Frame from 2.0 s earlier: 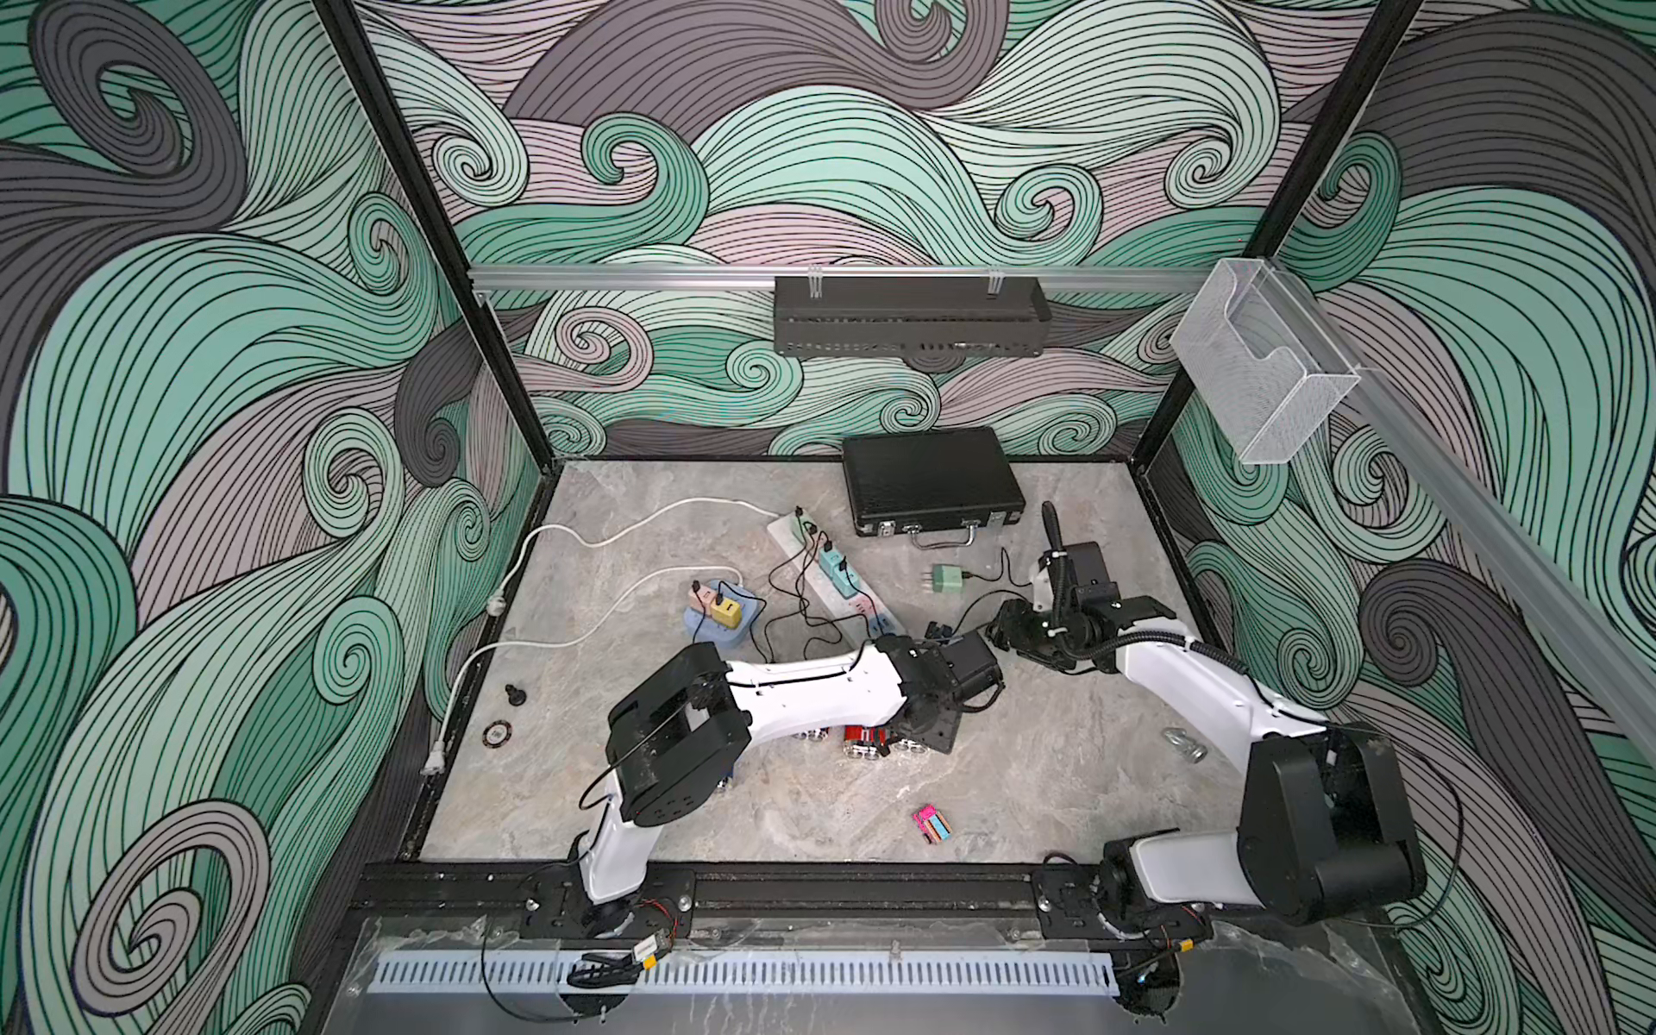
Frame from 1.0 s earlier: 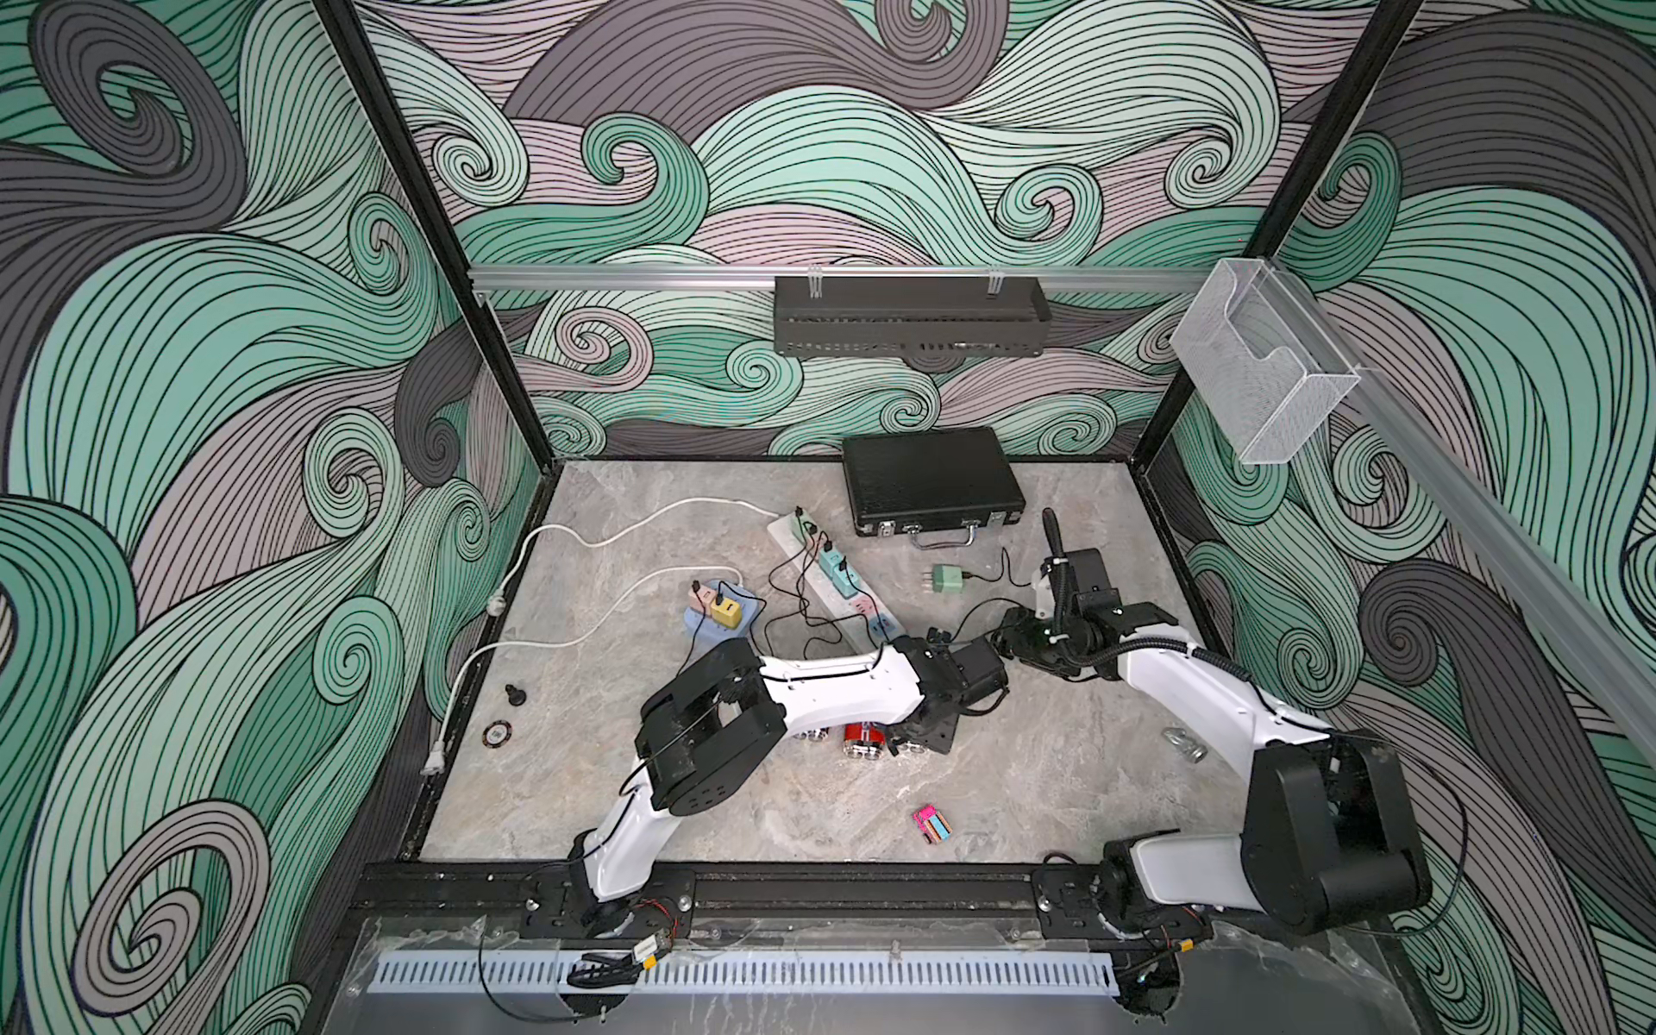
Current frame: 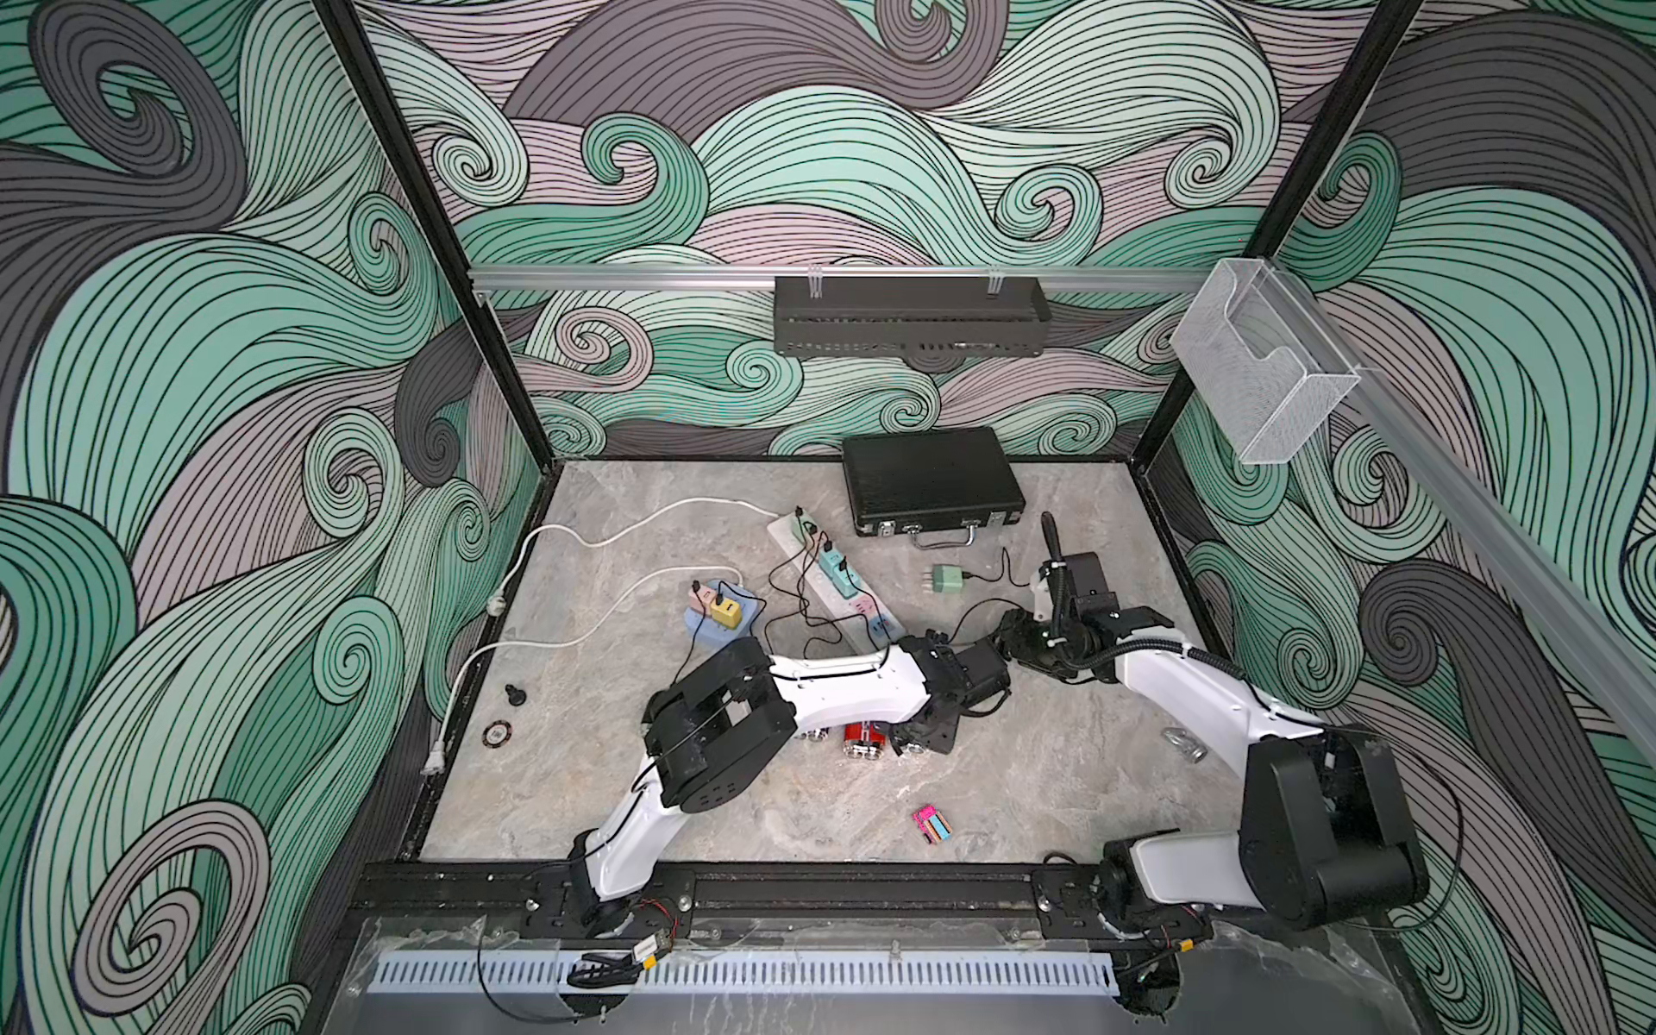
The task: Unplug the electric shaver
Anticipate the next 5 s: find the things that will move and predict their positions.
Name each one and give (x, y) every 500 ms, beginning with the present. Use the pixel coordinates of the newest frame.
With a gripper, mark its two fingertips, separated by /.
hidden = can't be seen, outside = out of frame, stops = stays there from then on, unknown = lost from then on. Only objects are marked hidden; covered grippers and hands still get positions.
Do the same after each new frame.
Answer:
robot's left gripper: (895, 723)/(933, 734) (897, 723)/(932, 734) (899, 717)/(934, 727) (916, 709)/(951, 722) (914, 704)/(946, 718) (907, 694)/(940, 709) stops
robot's right gripper: (989, 642)/(1022, 654) (989, 642)/(1021, 655) (981, 642)/(1010, 656) (961, 656)/(981, 669) (951, 659)/(967, 670) (931, 664)/(945, 673) (925, 664)/(931, 669) (923, 665)/(927, 668) (922, 666)/(924, 667) (922, 656)/(924, 657) (931, 633)/(932, 635)

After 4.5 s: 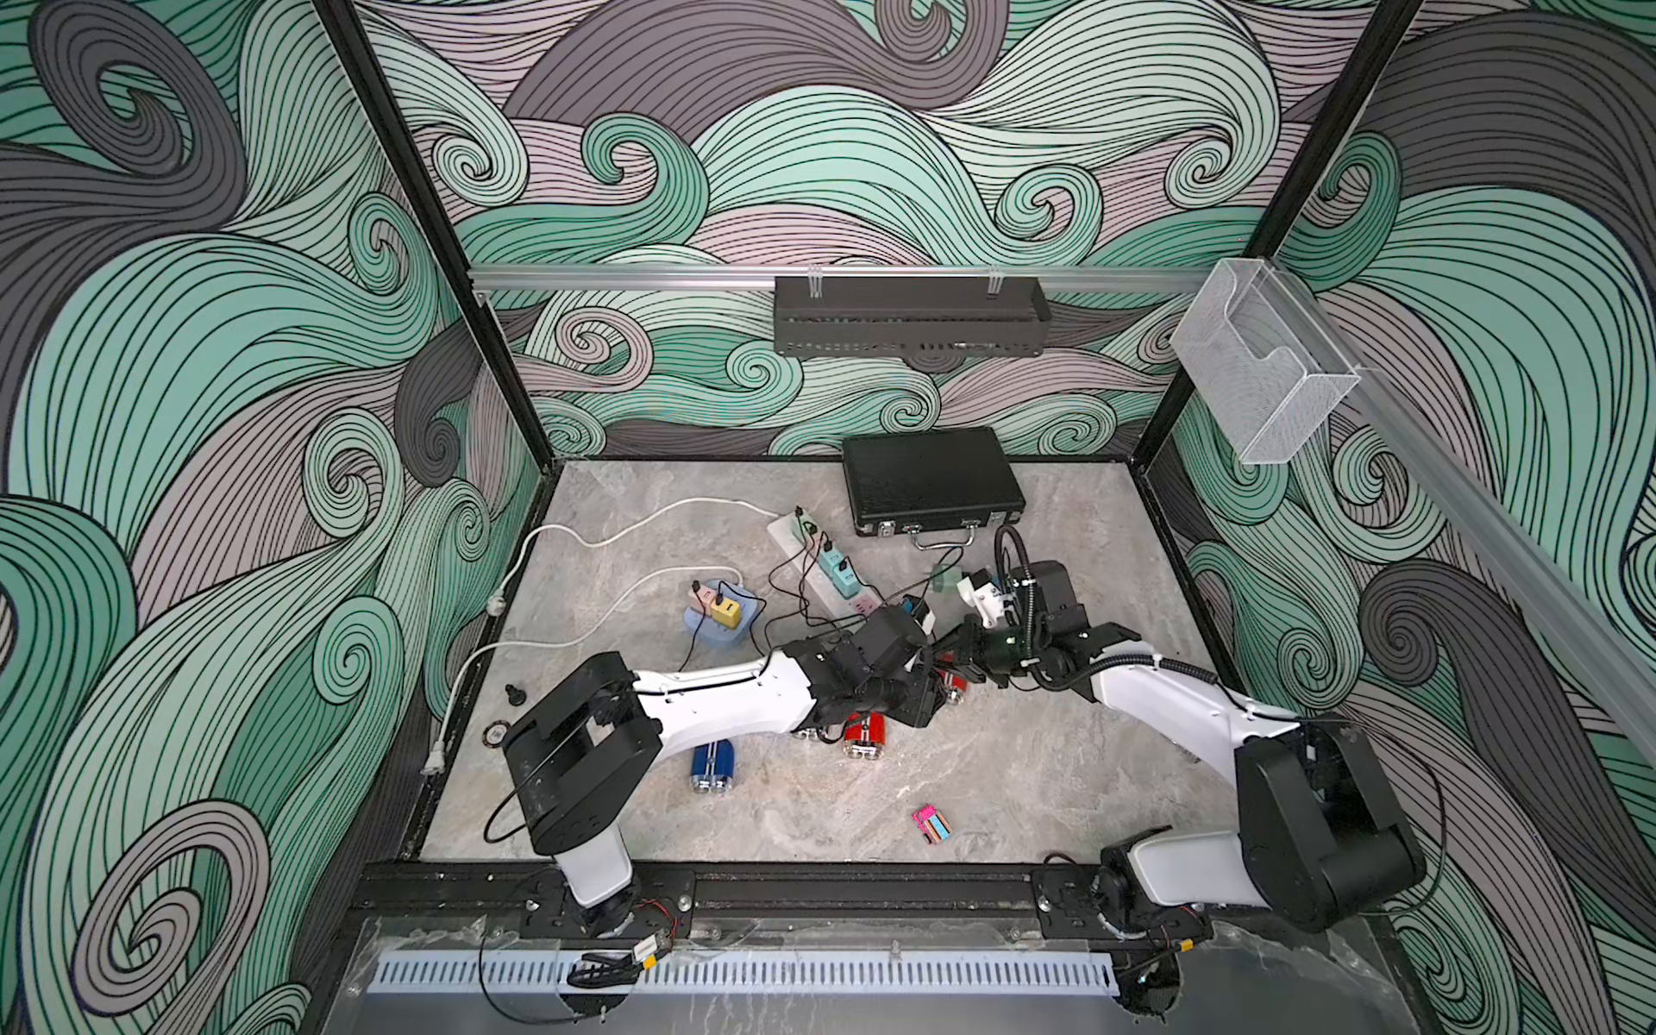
robot's left gripper: (910, 687)/(942, 699) (905, 692)/(937, 704) (916, 703)/(949, 717) (905, 716)/(938, 730) (915, 730)/(948, 747) (922, 731)/(955, 749) (921, 734)/(959, 757) (918, 724)/(959, 747) (841, 647)/(881, 654) (812, 621)/(841, 620) (808, 612)/(837, 610)
robot's right gripper: (922, 656)/(924, 657) (931, 633)/(932, 635) (960, 615)/(961, 617) (984, 606)/(986, 608) (982, 617)/(984, 619) (980, 615)/(983, 617) (980, 612)/(983, 615) (980, 611)/(982, 614) (976, 612)/(979, 615) (954, 623)/(957, 627) (953, 630)/(963, 639)

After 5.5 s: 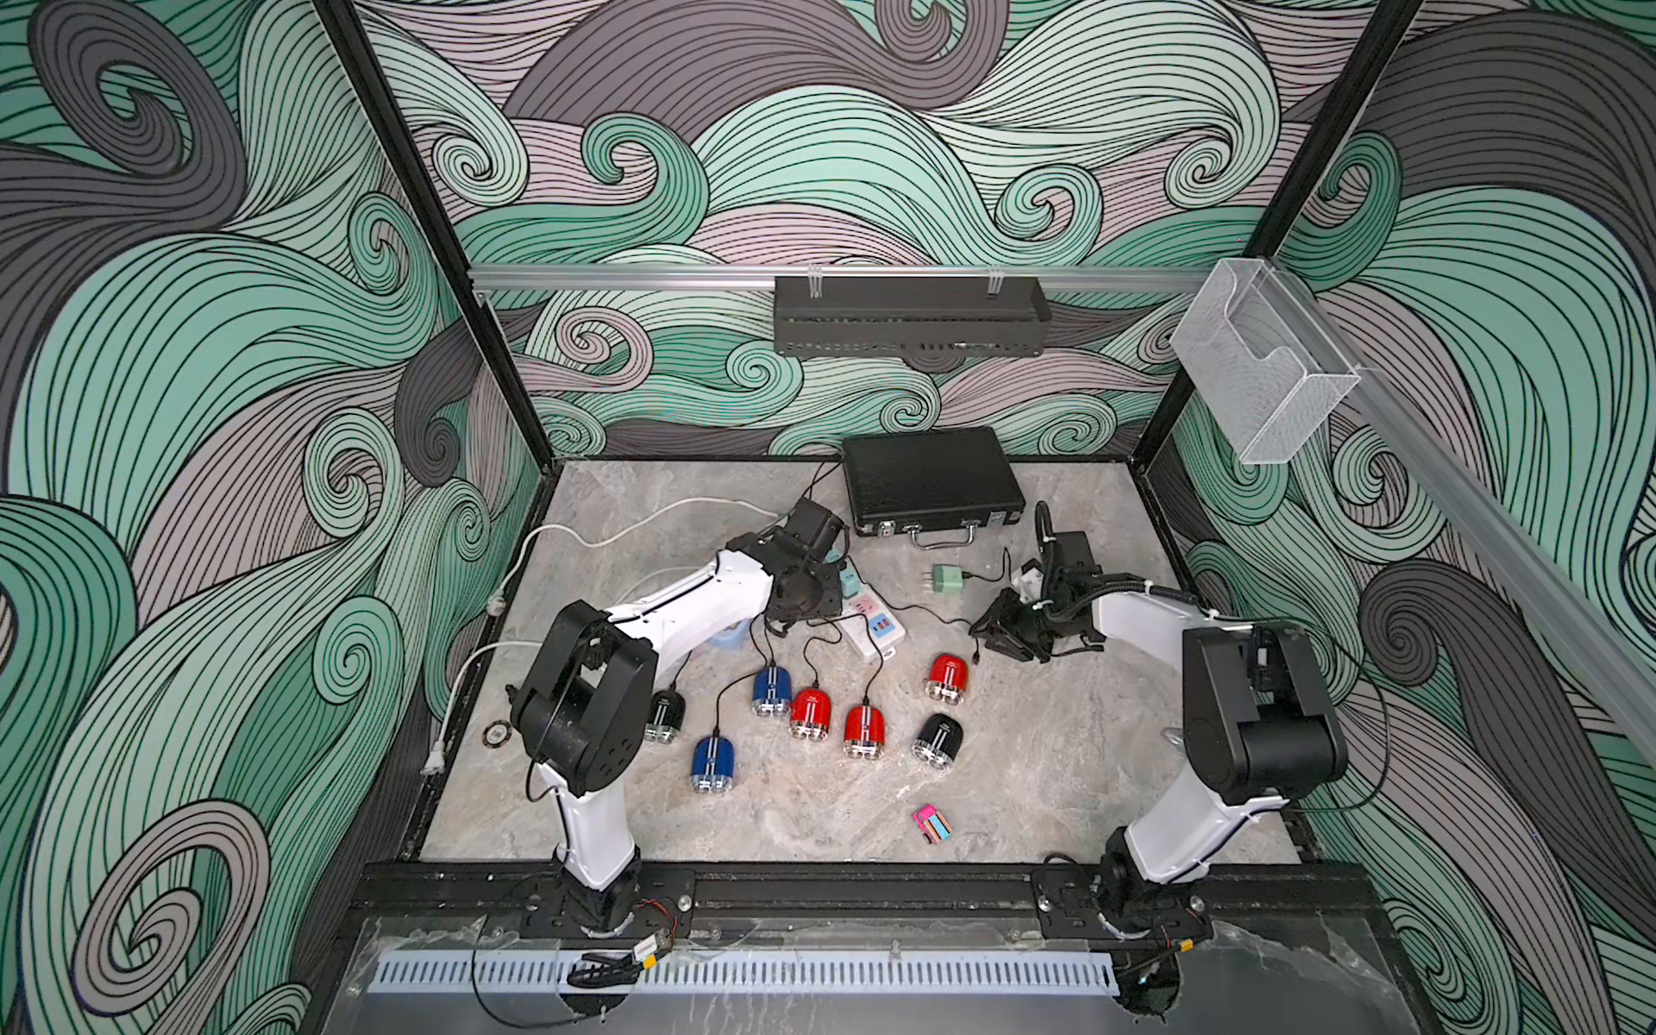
robot's right gripper: (970, 632)/(985, 644) (977, 626)/(993, 638) (933, 578)/(957, 584) (877, 561)/(912, 558) (839, 578)/(874, 567) (838, 581)/(869, 570) (838, 583)/(866, 572) stops

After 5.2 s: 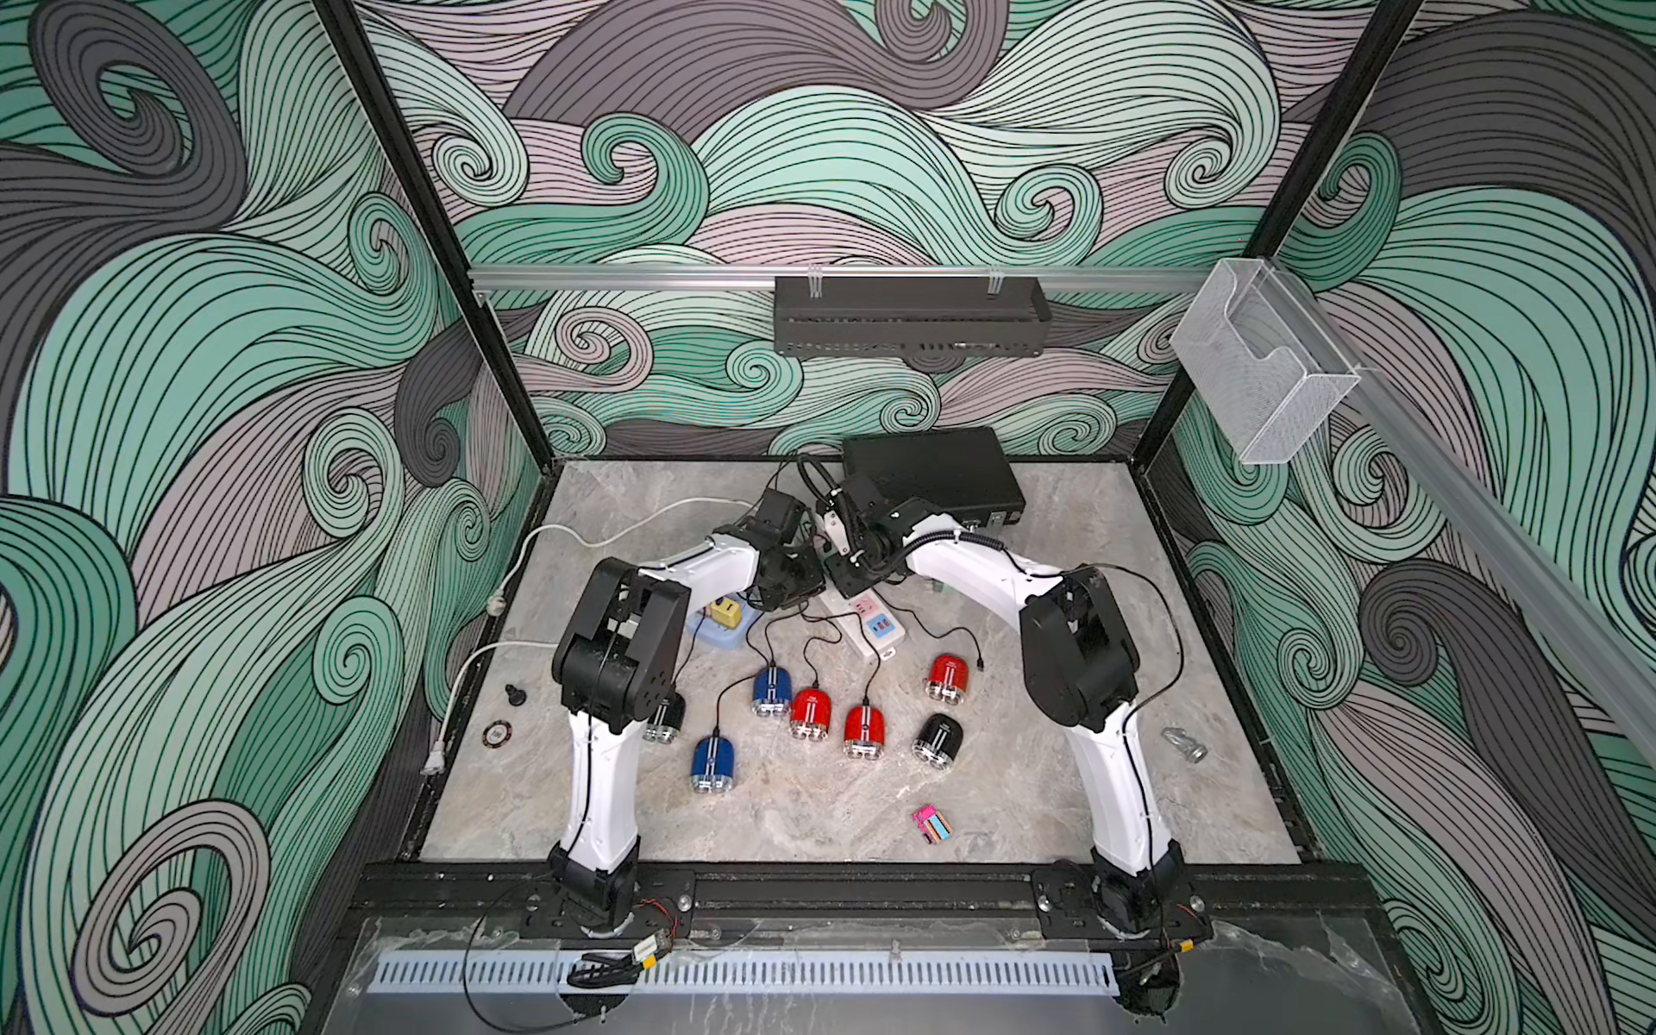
black charging cable: (919, 613) (921, 617) (923, 620) (954, 615) (1014, 627) (1039, 639) (1016, 647) (991, 655) stops
robot's right gripper: (842, 580)/(854, 573) (842, 570)/(855, 563) (860, 567)/(874, 560) (936, 546)/(952, 542) (1044, 566)/(1063, 568) (1063, 571)/(1078, 579) (1023, 583)/(1033, 593) (1004, 588)/(1012, 598) (1004, 588)/(1013, 599) (1004, 594)/(1018, 610) (1010, 597)/(1028, 620)

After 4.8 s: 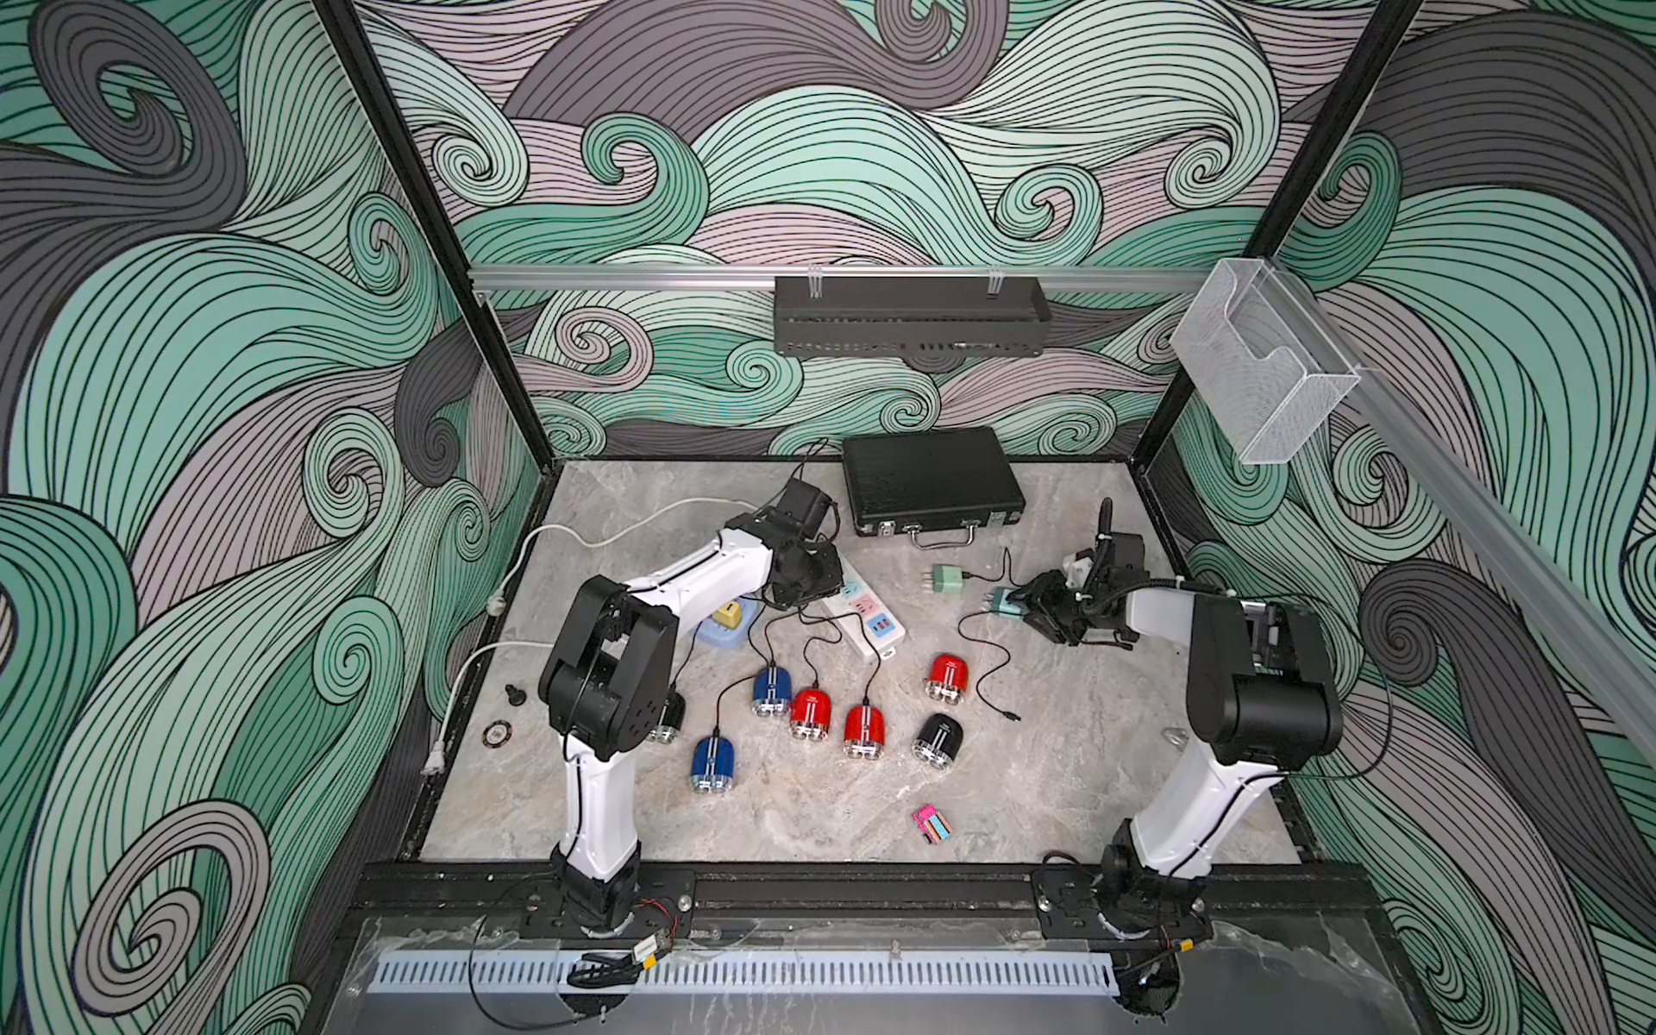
robot's left gripper: (823, 593)/(840, 588) (821, 593)/(838, 588) (818, 584)/(836, 579) (811, 575)/(830, 570) (802, 576)/(838, 567) (812, 608)/(854, 604) (826, 661)/(871, 667) (841, 706)/(886, 718) (842, 725)/(889, 738) stops
robot's right gripper: (1009, 598)/(1024, 618) (1015, 606)/(1037, 632) (1034, 607)/(1060, 634) (1019, 593)/(1048, 612) (988, 589)/(1021, 601) (961, 602)/(996, 610) (942, 637)/(979, 641) stops

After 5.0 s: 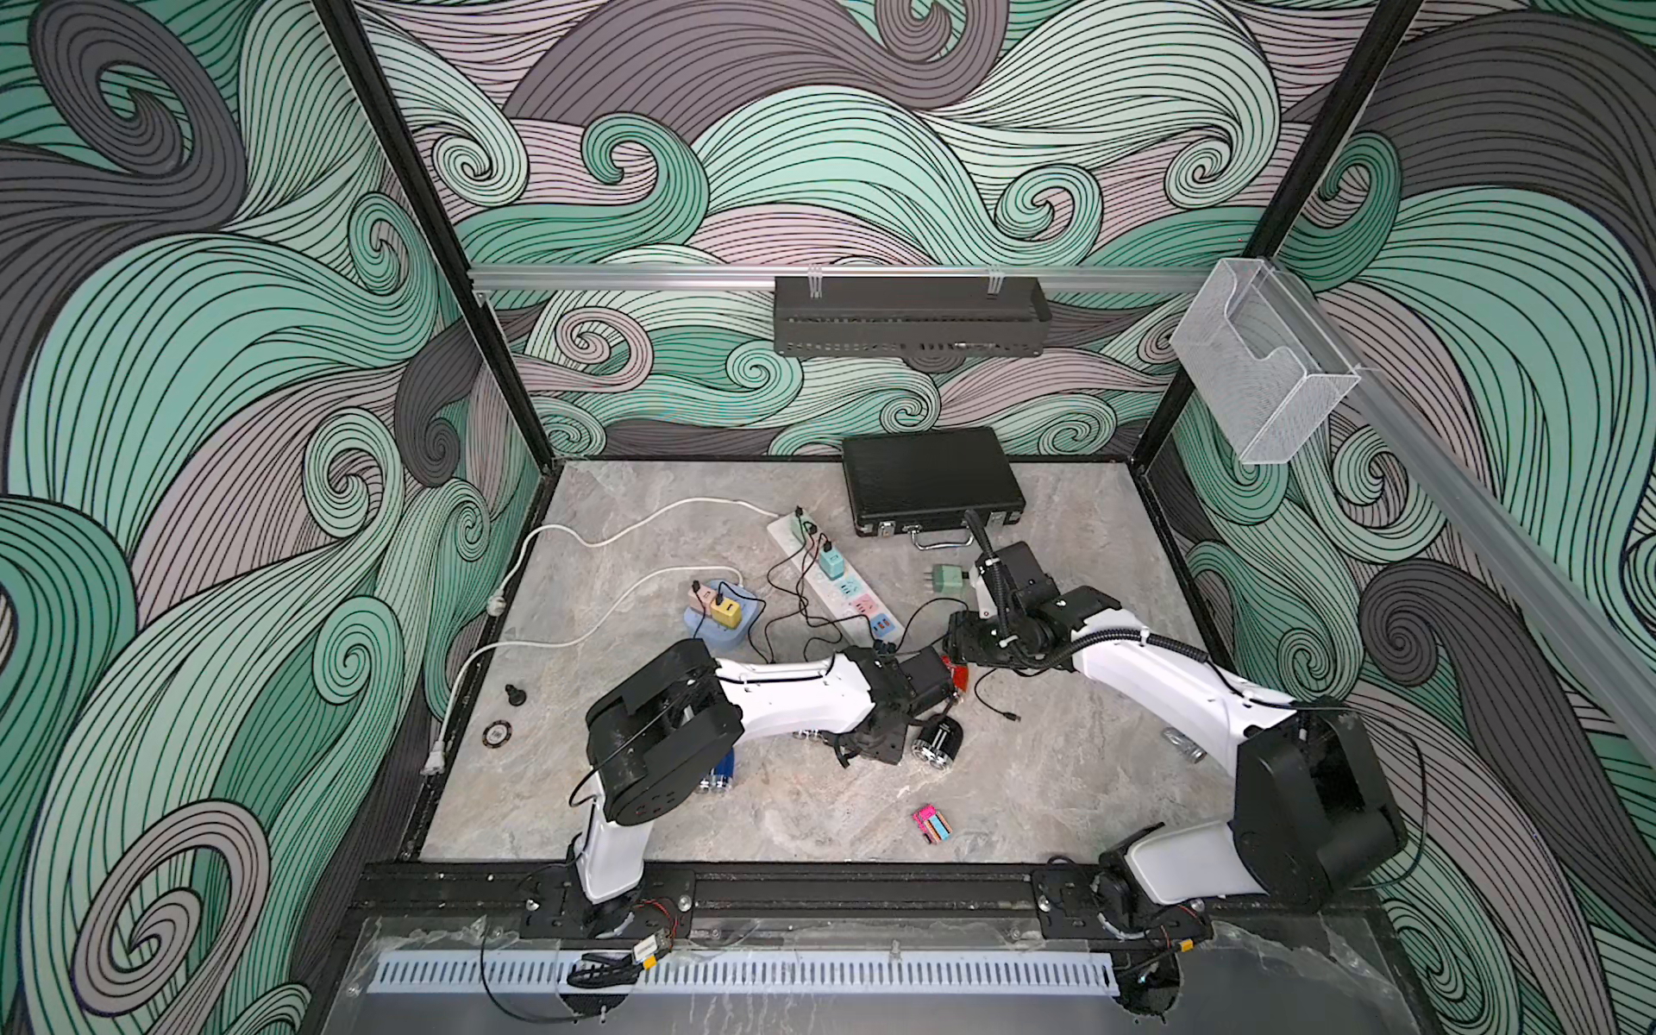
black charging cable: (862, 631) (862, 631) (868, 623) (872, 615) (873, 605) (875, 595) stops
robot's left gripper: (845, 734)/(881, 743) (844, 728)/(879, 739) (859, 706)/(894, 719) (869, 699)/(903, 714) (859, 697)/(894, 709) (860, 693)/(893, 703) (858, 691)/(892, 700) (857, 690)/(891, 698) (858, 690)/(891, 698) (862, 685)/(895, 693) (861, 698)/(894, 707)
robot's right gripper: (944, 646)/(981, 650) (942, 641)/(973, 645) (919, 643)/(945, 649) (892, 641)/(910, 649) (884, 651)/(897, 657) (872, 656)/(879, 661) (872, 657)/(875, 659) (870, 653)/(871, 654) (871, 652)/(872, 653) (876, 645)/(877, 646) (886, 629)/(887, 630)

